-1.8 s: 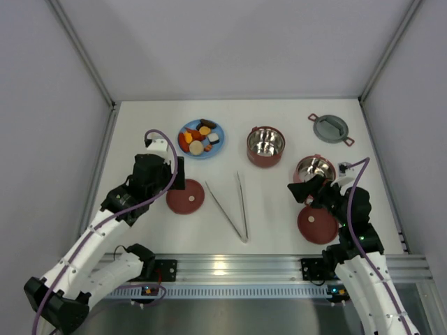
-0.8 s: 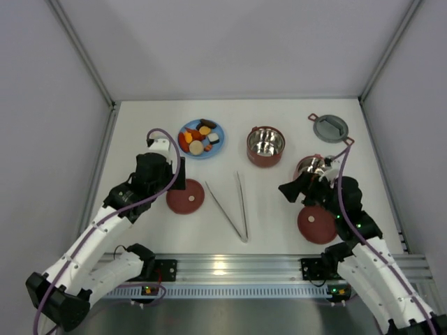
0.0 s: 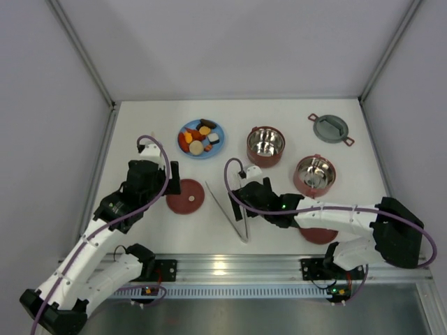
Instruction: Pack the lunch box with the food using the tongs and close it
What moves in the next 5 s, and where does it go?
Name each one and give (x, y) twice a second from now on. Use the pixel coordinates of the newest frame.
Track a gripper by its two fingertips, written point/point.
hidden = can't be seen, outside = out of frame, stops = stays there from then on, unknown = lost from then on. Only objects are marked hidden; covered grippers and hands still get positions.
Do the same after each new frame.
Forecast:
metal tongs: (232, 208) (232, 208) (232, 208) (231, 208) (229, 207) (229, 208) (231, 208) (235, 207) (232, 185) (220, 156) (206, 147)
robot's right gripper: (234, 207)/(257, 198) (222, 216)/(244, 205) (223, 216)/(244, 205) (219, 216)/(241, 206) (220, 213)/(241, 205) (218, 219)/(240, 210) (220, 217)/(238, 209) (232, 213)/(245, 208) (231, 196)/(244, 191) (214, 149)/(227, 145) (203, 158)/(214, 153)

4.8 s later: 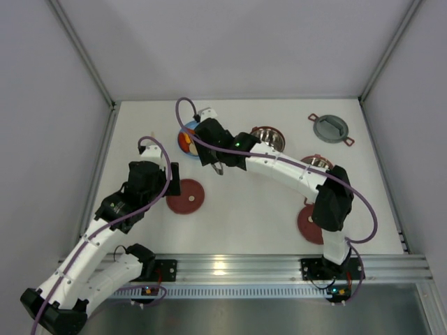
metal tongs: (207, 147) (205, 146) (204, 145) (204, 148) (204, 150) (205, 151) (209, 145) (236, 137) (268, 144) (271, 148) (275, 152)
round beige food piece: (196, 147) (196, 147) (196, 147) (196, 147) (196, 147) (197, 147) (200, 144) (223, 129) (254, 131) hidden hidden
robot's right gripper: (204, 155)/(215, 151) (202, 161)/(213, 156) (201, 157)/(212, 152) (202, 159)/(213, 154) (202, 161)/(213, 157) (205, 161)/(211, 159) (208, 155)/(213, 153) (228, 138)/(234, 136) (272, 147)/(278, 146) (277, 155)/(282, 154) (274, 155)/(285, 154)

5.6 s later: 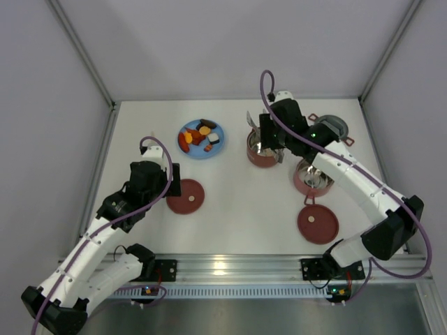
metal tongs: (266, 136) (251, 135) (243, 140) (241, 139) (233, 140) (225, 141) (222, 142) (221, 142) (221, 145) (221, 142) (229, 135)
black and white sushi piece: (214, 138) (214, 138) (214, 138) (214, 138) (214, 138) (214, 138) (214, 138) hidden (214, 138) (214, 136) (218, 123)
robot's right gripper: (262, 139)/(274, 138) (236, 141)/(248, 138) (240, 144)/(252, 141) (238, 142)/(249, 139) (232, 143)/(243, 139) (224, 148)/(234, 144) (221, 150)/(232, 147) (219, 150)/(229, 147) (220, 152)/(227, 150) (221, 151)/(226, 149) (224, 138)/(229, 136)

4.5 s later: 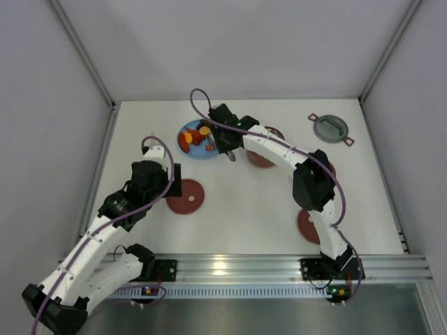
metal tongs: (221, 142) (229, 135) (250, 145) (271, 157) (262, 143) (240, 136) (217, 137) (215, 141) (213, 141) (210, 142) (208, 143)
black and white sushi piece: (214, 136) (218, 122) (239, 132) (261, 143) hidden hidden hidden hidden hidden hidden hidden
robot's right gripper: (221, 150)/(226, 148) (225, 137)/(231, 136) (263, 147)/(269, 146) (270, 159)/(280, 158) (266, 155)/(280, 152) (234, 133)/(247, 129) (215, 145)/(226, 141) (214, 148)/(224, 145) (213, 148)/(223, 145) (208, 149)/(218, 146) (206, 148)/(216, 145)

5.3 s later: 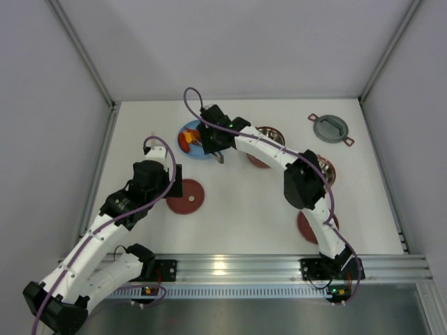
metal tongs: (207, 144) (208, 151) (208, 150) (208, 146) (208, 142) (208, 146) (208, 152) (208, 158) (209, 154) (219, 149) (254, 152)
dark red food piece: (197, 141) (197, 141) (197, 144) (195, 147) (194, 150) (193, 149) (193, 148) (193, 147) (195, 147) (204, 143) (239, 138)
robot's right gripper: (205, 151)/(216, 148) (208, 157)/(216, 154) (215, 157)/(222, 154) (214, 155)/(222, 152) (207, 147)/(215, 144) (202, 158)/(210, 155) (208, 167)/(215, 164) (208, 167)/(215, 164) (208, 164)/(213, 162) (212, 151)/(217, 149) (245, 152)/(251, 151)

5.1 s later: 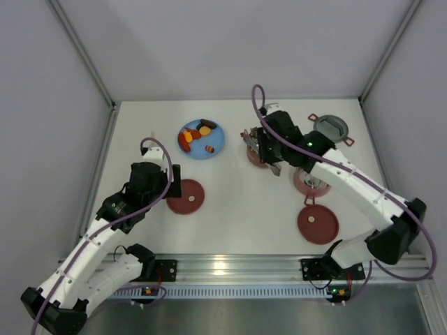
metal tongs: (262, 152) (317, 183) (324, 196) (321, 193) (317, 190) (315, 178) (276, 150) (223, 139) (202, 143) (199, 145) (197, 147)
dark red food piece: (246, 137) (303, 159) (315, 171) hidden hidden (306, 180) hidden hidden hidden hidden hidden
robot's right gripper: (260, 154)/(267, 153) (316, 184)/(322, 185) (323, 198)/(330, 200) (321, 194)/(328, 196) (316, 190)/(325, 192) (315, 187)/(325, 189) (280, 144)/(290, 143) (212, 145)/(220, 142) (198, 150)/(207, 147) (196, 153)/(204, 151) (196, 155)/(204, 153)

